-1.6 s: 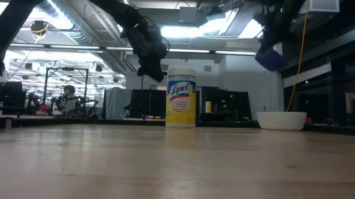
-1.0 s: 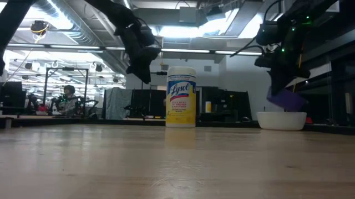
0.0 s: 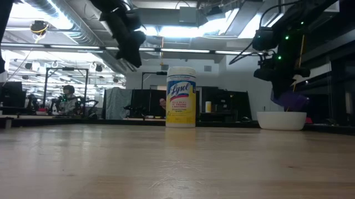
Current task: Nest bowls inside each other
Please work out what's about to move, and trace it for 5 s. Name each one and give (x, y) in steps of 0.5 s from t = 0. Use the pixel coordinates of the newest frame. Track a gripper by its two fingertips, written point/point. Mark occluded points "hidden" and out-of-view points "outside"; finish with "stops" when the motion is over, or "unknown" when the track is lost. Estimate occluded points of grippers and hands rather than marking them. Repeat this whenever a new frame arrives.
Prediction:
purple bowl: (290, 100) (289, 106) (289, 111) (287, 114) (283, 119) hidden hidden hidden hidden hidden hidden
robot's left gripper: (138, 67)/(140, 65) (144, 65)/(146, 63) (145, 65)/(146, 63) (145, 64)/(147, 62) (145, 64)/(147, 62) (154, 51)/(155, 47) (130, 41)/(131, 35) (95, 28)/(98, 19) outside/(0, 38) outside outside
robot's right gripper: (277, 97)/(277, 97) (269, 106)/(269, 106) (274, 109)/(275, 109) (275, 109)/(276, 109) (269, 110)/(278, 109) (205, 56)/(210, 64) (196, 12)/(198, 23) outside/(193, 5) outside outside outside

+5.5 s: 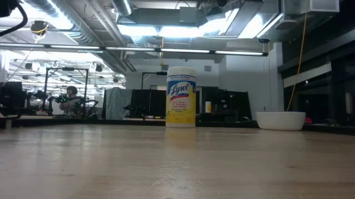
teal bowl: hidden hidden (2, 78) (61, 55) (121, 32) (180, 9) (183, 7) (187, 6) (190, 6) (188, 4) (204, 27)
robot's left gripper: outside outside outside (98, 21)/(98, 21) (143, 11)/(143, 11) (167, 4)/(168, 4) outside outside outside outside outside
robot's right gripper: outside outside outside outside outside outside outside outside outside outside (212, 19)/(212, 19)

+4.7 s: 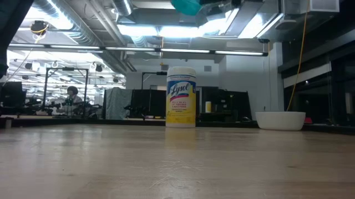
teal bowl: (186, 3) (215, 42) (243, 81) (263, 87) (267, 87) (270, 86) (280, 83) (291, 95) (319, 120) (326, 126) (327, 126)
robot's right gripper: (201, 1)/(201, 1) (225, 36)/(225, 36) (254, 73)/(254, 73) (280, 80)/(280, 80) (283, 79)/(283, 79) (287, 78)/(287, 78) (300, 75)/(300, 75) (298, 75)/(303, 74) (274, 74)/(283, 74) (268, 78)/(276, 79) (295, 96)/(308, 95)

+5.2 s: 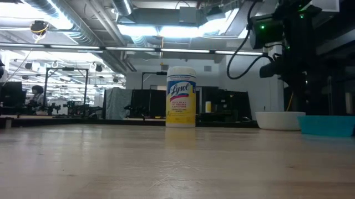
teal bowl: (327, 126) (327, 126) (327, 126) (313, 124) (292, 113) (273, 97) (279, 106) (284, 110) (282, 114) stops
robot's right gripper: (304, 102)/(316, 100) (311, 113)/(323, 111) (299, 113)/(309, 112) (302, 125)/(310, 124) (246, 89)/(246, 89) (258, 91)/(258, 91) (262, 103)/(262, 103) (267, 105)/(270, 105) (239, 86)/(249, 89) outside outside

